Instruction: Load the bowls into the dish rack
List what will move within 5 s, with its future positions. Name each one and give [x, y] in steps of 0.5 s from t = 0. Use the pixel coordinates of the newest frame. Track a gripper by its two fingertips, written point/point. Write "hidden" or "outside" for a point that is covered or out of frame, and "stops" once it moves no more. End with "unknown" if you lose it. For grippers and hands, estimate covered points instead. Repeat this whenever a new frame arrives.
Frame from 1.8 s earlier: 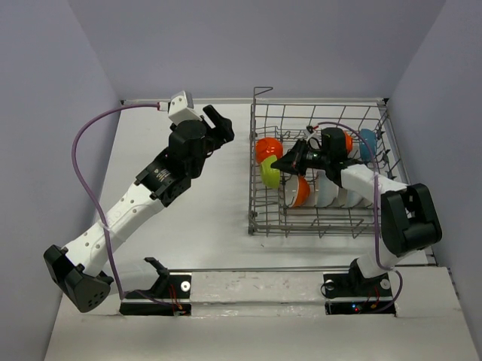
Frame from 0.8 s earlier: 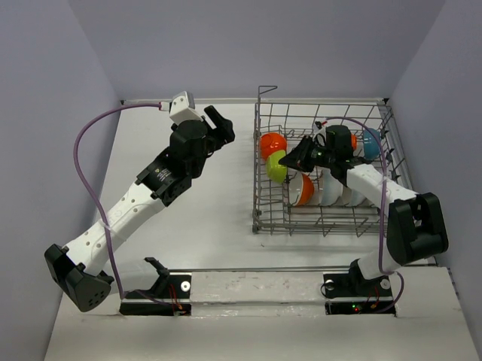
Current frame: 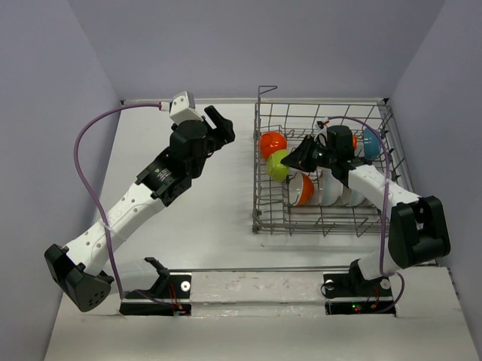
robot's right gripper: [284, 162]/[286, 163] [286, 162]/[289, 164] [288, 162]/[291, 163] [292, 166]/[295, 167] [293, 168]/[297, 169] [288, 168]/[291, 169] [283, 168]/[287, 169] [285, 162]/[290, 163] [279, 158]/[284, 158] [272, 165]/[276, 165] [270, 170]/[274, 170]

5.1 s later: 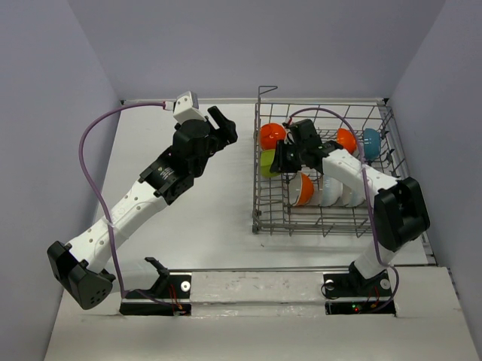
robot's left gripper: [213, 131]/[233, 123] [212, 131]/[233, 123] [206, 137]/[226, 128] [184, 148]/[203, 136] [158, 136]/[176, 121] [112, 125]/[129, 107] [113, 130]/[131, 112] [115, 131]/[133, 114] [115, 131]/[134, 114] stops
robot's right gripper: [270, 171]/[274, 171] [270, 171]/[275, 171] [274, 157]/[280, 157] [289, 138]/[296, 138] [233, 122]/[241, 120] [175, 169]/[181, 165] [156, 189]/[161, 182] [158, 194]/[164, 185] [158, 190]/[164, 181] [159, 192]/[165, 183] [158, 194]/[164, 186]

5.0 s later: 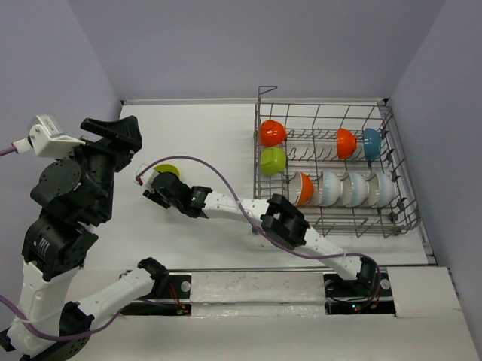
yellow-green round bowl: [166, 178] [171, 178] [175, 173] [192, 151] [275, 131] [311, 130] [318, 123] [319, 119] [307, 136] [296, 154] [285, 170]
robot's left gripper: [118, 131]/[137, 115] [119, 132]/[138, 115] [123, 133]/[142, 117] [125, 130]/[144, 114] [141, 125]/[160, 110] [153, 122]/[173, 108] [154, 121]/[174, 108] [158, 122]/[177, 109] [160, 122]/[180, 109] [163, 121]/[183, 108] [166, 122]/[186, 110]
robot's right gripper: [158, 194]/[164, 186] [162, 195]/[165, 191] [165, 190]/[165, 190] [172, 156]/[172, 156] [256, 137]/[256, 137] [292, 137]/[293, 137] [307, 118]/[308, 118] [313, 113]/[313, 113] [304, 135]/[304, 135] [299, 149]/[299, 149] [282, 166]/[282, 166]

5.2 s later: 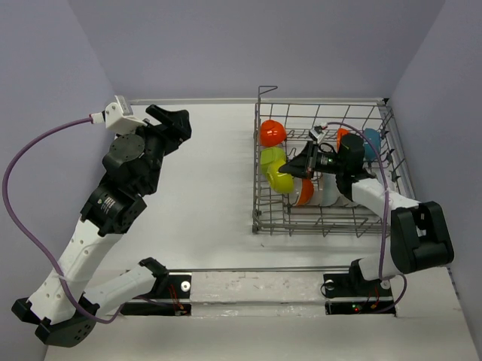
yellow-green round bowl: [280, 176] [276, 181] stops
robot's left gripper: [166, 123]/[186, 111] [166, 123]/[186, 110] [166, 123]/[186, 110] [166, 123]/[186, 110] [166, 123]/[186, 110] [168, 123]/[188, 111] [193, 125]/[214, 116] [225, 132]/[246, 127] [247, 138]/[268, 136] [254, 143]/[267, 142] [259, 147]/[269, 147]
robot's right gripper: [278, 170]/[278, 171] [273, 175]/[273, 175] [271, 177]/[271, 177] [271, 179]/[271, 179] [271, 181]/[272, 181] [274, 177]/[275, 177] stops

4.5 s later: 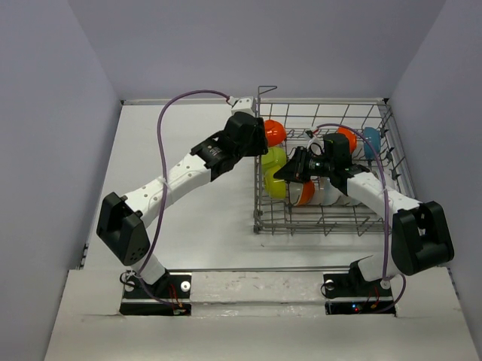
yellow-green round bowl: [276, 183] [276, 183] [276, 183] [276, 182] [277, 181] [277, 178] [278, 176] [278, 176] [276, 181] [274, 194] [274, 195]
robot's left gripper: [254, 143]/[267, 142] [259, 147]/[269, 147] [260, 152]/[267, 152] [263, 151]/[265, 151] stops
robot's right gripper: [276, 176]/[277, 177] [276, 176]/[277, 177] [276, 176]/[278, 177] [277, 175]/[278, 175] [278, 172]/[280, 173] [281, 166]/[284, 167] [284, 163]/[287, 164] [282, 163]/[286, 164] [281, 163]/[284, 164] [294, 169]/[299, 170] [297, 172]/[303, 173]

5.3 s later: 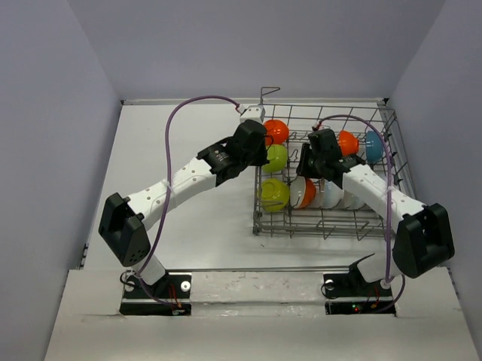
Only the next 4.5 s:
robot's right gripper: [298, 170]/[304, 171] [281, 138]/[288, 139] [273, 120]/[281, 121] [272, 117]/[279, 118] [270, 117]/[277, 118] [268, 120]/[275, 121] [267, 122]/[274, 122] [266, 124]/[273, 124] [266, 127]/[273, 127] [267, 131]/[274, 131]

